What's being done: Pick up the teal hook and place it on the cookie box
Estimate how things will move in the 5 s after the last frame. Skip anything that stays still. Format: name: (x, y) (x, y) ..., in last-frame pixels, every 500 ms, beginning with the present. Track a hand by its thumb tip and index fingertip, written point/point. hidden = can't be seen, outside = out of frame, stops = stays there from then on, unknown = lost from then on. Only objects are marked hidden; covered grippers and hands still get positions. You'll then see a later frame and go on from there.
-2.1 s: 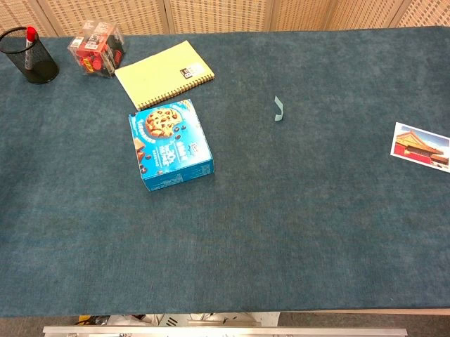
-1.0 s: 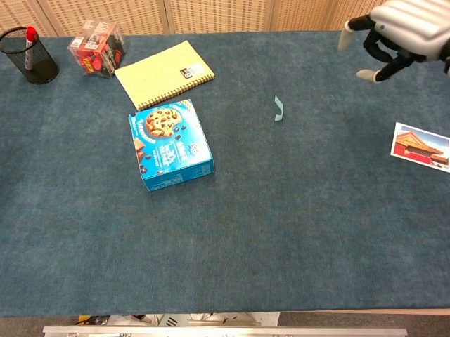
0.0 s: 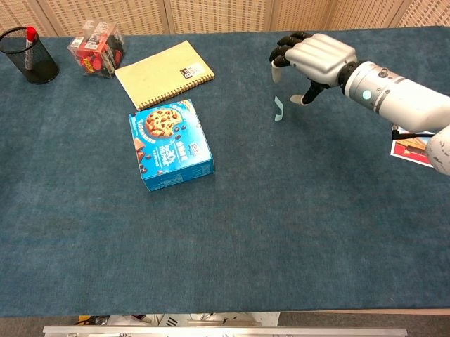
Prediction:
teal curled strip hook: (279, 109) (279, 109) (279, 109) (279, 109) (279, 109) (279, 109) (277, 107) (258, 93) (220, 93) (188, 109) (175, 123)
right robot hand: (292, 99)/(276, 81) (292, 107)/(278, 95) (289, 113)/(277, 103) (285, 112)/(275, 105) (285, 112)/(277, 107) (284, 112)/(276, 107) (281, 109)/(277, 107) (262, 95)/(258, 93) (225, 95)/(220, 93) (192, 109)/(187, 107) (174, 117)/(169, 116)

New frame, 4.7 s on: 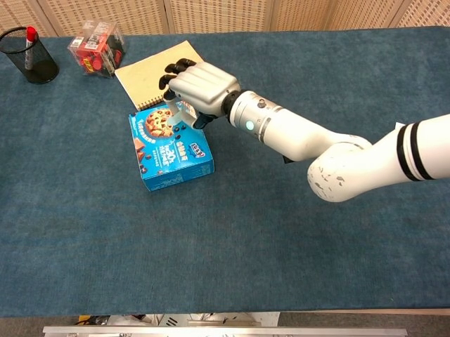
teal curled strip hook: (177, 116) (174, 127) (175, 130) (175, 132) stops
left robot hand: outside outside outside outside outside (5, 140)/(31, 78) (61, 126)/(97, 110) (113, 129)/(153, 108) (140, 144)/(173, 131) (137, 150)/(170, 140) (136, 151)/(169, 142)
right robot hand: (181, 115)/(176, 113) (169, 118)/(164, 117) (180, 123)/(170, 116) (188, 121)/(176, 109) (198, 88)/(184, 73) (269, 59)/(256, 39) (306, 44)/(295, 38) (322, 48)/(311, 48) (335, 53)/(323, 52) (340, 52)/(329, 51) (342, 50)/(331, 49)

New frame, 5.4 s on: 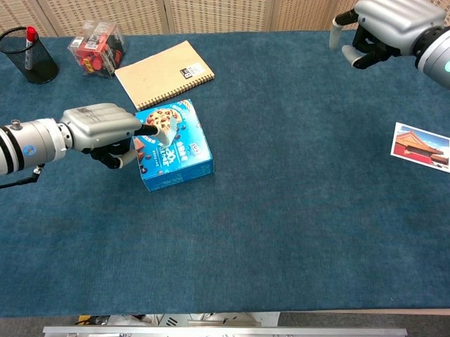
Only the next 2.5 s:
left robot hand: (136, 152)/(168, 144) (131, 156)/(162, 147) (129, 154)/(162, 147) (129, 153)/(161, 144) (77, 109)/(109, 89) outside
right robot hand: (345, 48)/(333, 48) (346, 47)/(335, 47) (347, 46)/(335, 46) (349, 46)/(337, 46) (389, 44)/(376, 32) outside

